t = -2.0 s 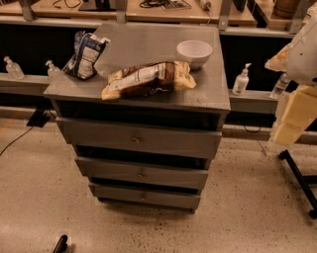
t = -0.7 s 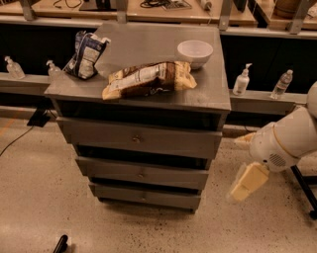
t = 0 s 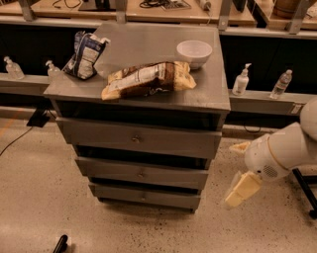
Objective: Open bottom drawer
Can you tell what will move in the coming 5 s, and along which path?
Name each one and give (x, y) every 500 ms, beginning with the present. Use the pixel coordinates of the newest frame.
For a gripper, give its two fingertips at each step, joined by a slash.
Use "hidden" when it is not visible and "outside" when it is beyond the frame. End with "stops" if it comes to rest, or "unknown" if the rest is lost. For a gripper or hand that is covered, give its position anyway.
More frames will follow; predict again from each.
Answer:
robot gripper with yellow fingers: (230, 148)/(226, 206) (226, 160)/(219, 218) (222, 170)/(215, 224) (229, 188)/(216, 238) (234, 199)/(218, 246) (206, 205)/(200, 251) (187, 216)/(186, 251) (179, 212)/(182, 251) (161, 208)/(163, 251) (161, 208)/(161, 251) (161, 206)/(157, 251)

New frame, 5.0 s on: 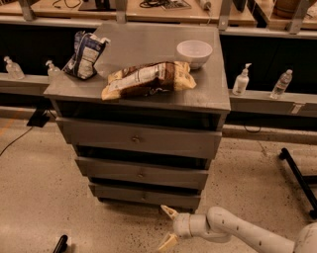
robot gripper with yellow fingers: (161, 206)/(157, 251) (160, 203)/(156, 247) (157, 193)/(154, 235) (155, 194)/(156, 236) (154, 194)/(157, 236) (154, 195)/(160, 236) (158, 195)/(165, 236) (159, 190)/(164, 232) (161, 189)/(166, 230) (164, 188)/(167, 227) (165, 187)/(166, 223)

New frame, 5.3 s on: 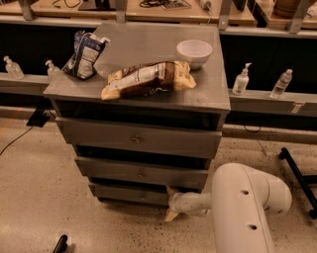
robot gripper with yellow fingers: (166, 186)/(166, 221) (167, 186)/(165, 216) (164, 186)/(162, 214) (162, 187)/(161, 214) (160, 188)/(160, 215) (159, 188)/(159, 216) (159, 188)/(160, 219) (159, 188)/(161, 222) (158, 191)/(159, 223) (162, 185)/(164, 215) (165, 184)/(167, 221)

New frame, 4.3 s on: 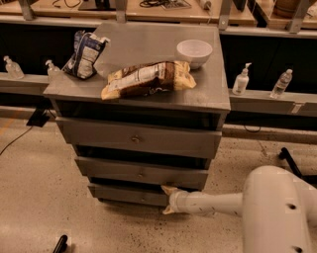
robot gripper with yellow fingers: (161, 186)/(163, 213) (164, 184)/(166, 219) (165, 184)/(169, 222) (165, 184)/(170, 223) (165, 184)/(172, 224) (165, 191)/(170, 218) (165, 191)/(170, 217) (167, 188)/(170, 217) (168, 188)/(169, 213) (168, 189)/(168, 214) (165, 189)/(164, 212)

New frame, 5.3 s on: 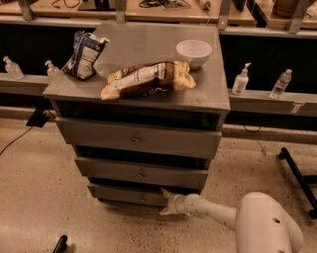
robot gripper with yellow fingers: (161, 189)/(160, 214) (159, 198)/(158, 220) (158, 211)/(161, 233) (158, 212)/(162, 234) (157, 208)/(160, 230) (154, 201)/(156, 222) (152, 196)/(154, 216) (152, 193)/(154, 213) (152, 190)/(154, 210) (152, 192)/(153, 208) (151, 193)/(153, 207)

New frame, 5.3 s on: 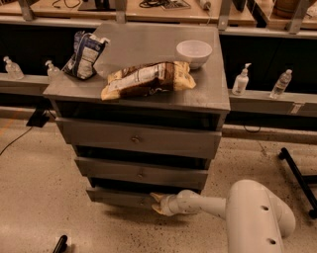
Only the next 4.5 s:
robot gripper with yellow fingers: (151, 194)/(153, 206) (151, 194)/(153, 206) (151, 194)/(153, 206) (151, 193)/(155, 216) (151, 192)/(162, 229) (151, 188)/(162, 229) (155, 190)/(163, 226) (158, 193)/(163, 223) (160, 190)/(164, 219) (160, 188)/(163, 216)

